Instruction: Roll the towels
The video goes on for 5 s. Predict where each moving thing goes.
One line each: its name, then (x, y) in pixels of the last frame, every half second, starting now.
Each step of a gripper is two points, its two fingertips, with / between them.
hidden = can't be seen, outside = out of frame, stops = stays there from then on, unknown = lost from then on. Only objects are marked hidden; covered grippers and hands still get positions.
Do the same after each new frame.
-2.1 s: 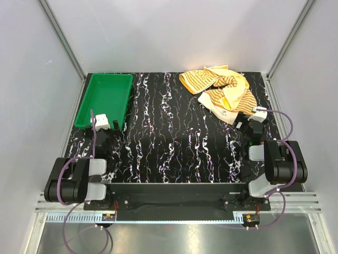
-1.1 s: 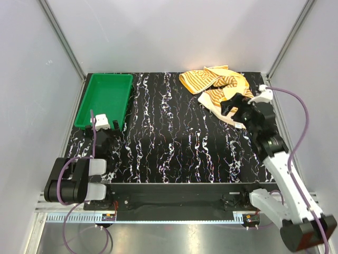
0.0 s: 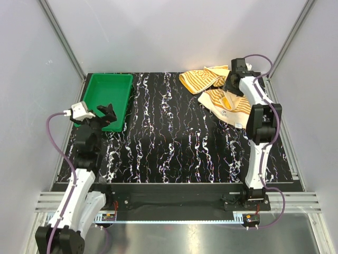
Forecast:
yellow chick-print towel: (233, 87) (233, 88) (228, 86) (167, 149) (149, 166) (145, 170) (143, 173) stops
orange and white striped towel: (220, 97) (220, 97) (220, 97) (215, 101) (214, 102) (214, 102) (215, 101) (217, 100) (249, 100) (252, 100) (252, 100)
robot's left gripper: (93, 110)/(111, 104) (106, 125)/(122, 120) (111, 127)/(127, 124) (95, 130)/(114, 127) (109, 134)/(127, 133) (117, 136)/(133, 132) (114, 138)/(130, 134) (114, 138)/(131, 134) (116, 139)/(132, 136) (123, 144)/(139, 142) (134, 144)/(146, 144)
robot's right gripper: (227, 92)/(237, 96) (228, 102)/(233, 103) (226, 95)/(226, 95) (168, 155)/(168, 155) (184, 152)/(203, 149) (170, 168)/(186, 166) (187, 123)/(201, 129) (196, 91)/(207, 98) (230, 88)/(241, 96) (186, 123)/(200, 126) (193, 150)/(207, 154)

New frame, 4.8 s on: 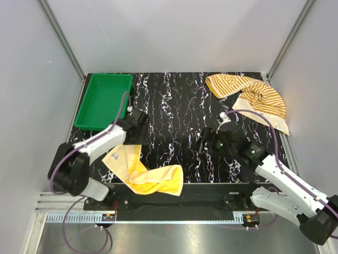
yellow chick-print towel: (143, 173) (143, 173) (143, 171) (143, 170) (147, 168) (158, 161) (169, 147) (167, 136) stops
robot's left gripper: (132, 143)/(145, 143) (140, 141)/(145, 141) (142, 137)/(142, 137) (142, 137)/(142, 137) (140, 139)/(141, 139) (138, 129)/(138, 129) (140, 120)/(140, 120) (128, 109)/(143, 103) (128, 121)/(143, 115) (132, 141)/(146, 137) (133, 139)/(147, 134)
robot's right gripper: (192, 148)/(206, 151) (191, 153)/(205, 157) (170, 171)/(181, 172) (163, 171)/(168, 172) (172, 172)/(172, 172) (199, 152)/(199, 152) (212, 133)/(212, 133) (211, 110)/(223, 115) (192, 126)/(196, 127) (199, 123)/(202, 123) (214, 118)/(221, 120)

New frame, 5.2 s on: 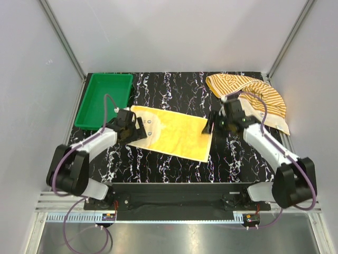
yellow chick-print towel: (167, 133) (168, 133) (169, 134) (176, 136) (182, 138) (184, 139) (183, 137) (181, 135) (180, 133) (181, 132) (182, 130)
robot's left gripper: (130, 142)/(146, 136) (120, 135)/(138, 131) (116, 139)/(134, 137) (118, 142)/(136, 138) (132, 160)/(145, 152) (138, 154)/(145, 148) (140, 157)/(140, 157) (135, 149)/(135, 149) (135, 133)/(135, 133) (139, 123)/(139, 123) (139, 121)/(139, 121)
robot's right gripper: (203, 133)/(213, 135) (204, 158)/(213, 163) (202, 159)/(204, 161) (215, 160)/(216, 161) (226, 154)/(226, 154) (225, 155)/(225, 156) (224, 155)/(224, 155) (224, 155)/(224, 155) (224, 138)/(224, 138) (224, 130)/(224, 130) (224, 126)/(224, 127)

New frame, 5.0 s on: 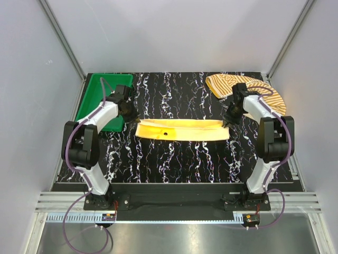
yellow chick-print towel: (182, 130) (181, 130) (181, 130) (181, 130) (181, 130) (183, 130) (188, 130) (190, 131) (185, 131) (182, 130) (178, 130)
robot's left gripper: (139, 121)/(139, 121) (136, 124)/(138, 123) (130, 119)/(142, 110) (146, 126)/(161, 121) (145, 132)/(160, 128) (134, 138)/(150, 134) (130, 136)/(148, 134) (124, 137)/(142, 136) (123, 136)/(141, 135) (120, 136)/(138, 136) (119, 136)/(137, 136)
robot's right gripper: (224, 127)/(224, 127) (222, 119)/(232, 124) (223, 119)/(237, 128) (218, 135)/(230, 143) (220, 136)/(228, 142) (225, 139)/(226, 140) (233, 140)/(233, 140) (239, 129)/(239, 129) (213, 122)/(213, 122) (189, 122)/(189, 122) (174, 122)/(174, 122)

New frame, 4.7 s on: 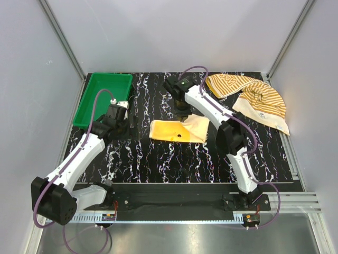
yellow chick-print towel: (181, 130) (176, 130) (174, 131) (172, 131) (171, 132) (171, 132) (171, 132) (170, 132) stops
robot's left gripper: (119, 136)/(138, 136) (118, 136)/(137, 136) (118, 136)/(137, 136) (117, 136)/(136, 135) (117, 136)/(135, 135) (116, 136)/(135, 135) (122, 137)/(139, 137) (126, 132)/(142, 131) (155, 124)/(163, 124) (154, 125)/(162, 126) (153, 127)/(159, 128)
robot's right gripper: (183, 121)/(183, 121) (171, 124)/(171, 124) (163, 129)/(163, 129) (156, 133)/(156, 133) (145, 133)/(159, 133) (161, 130)/(178, 130) (184, 138)/(198, 142) (189, 140)/(191, 141) (187, 142)/(188, 142) stops

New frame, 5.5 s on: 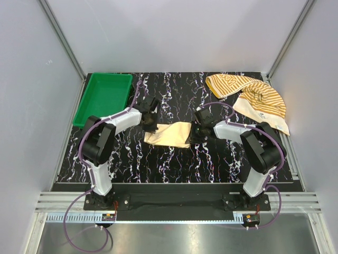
robot's left gripper: (154, 132)/(154, 132) (150, 131)/(150, 131) (141, 130)/(149, 130) (143, 123)/(147, 123) (156, 141)/(156, 141) (150, 142)/(150, 142) (148, 140)/(148, 140) (144, 132)/(154, 131) (147, 133)/(158, 134) (157, 142)/(167, 145) (177, 144)/(188, 150)
robot's right gripper: (187, 143)/(188, 143) (187, 143)/(188, 143) (182, 142)/(188, 144) (188, 145)/(197, 147) (186, 143)/(186, 143) (185, 148)/(185, 148) (186, 148)/(190, 149) (190, 137)/(197, 139) (186, 141)/(192, 143) (182, 139)/(185, 140) (183, 142)/(185, 142)

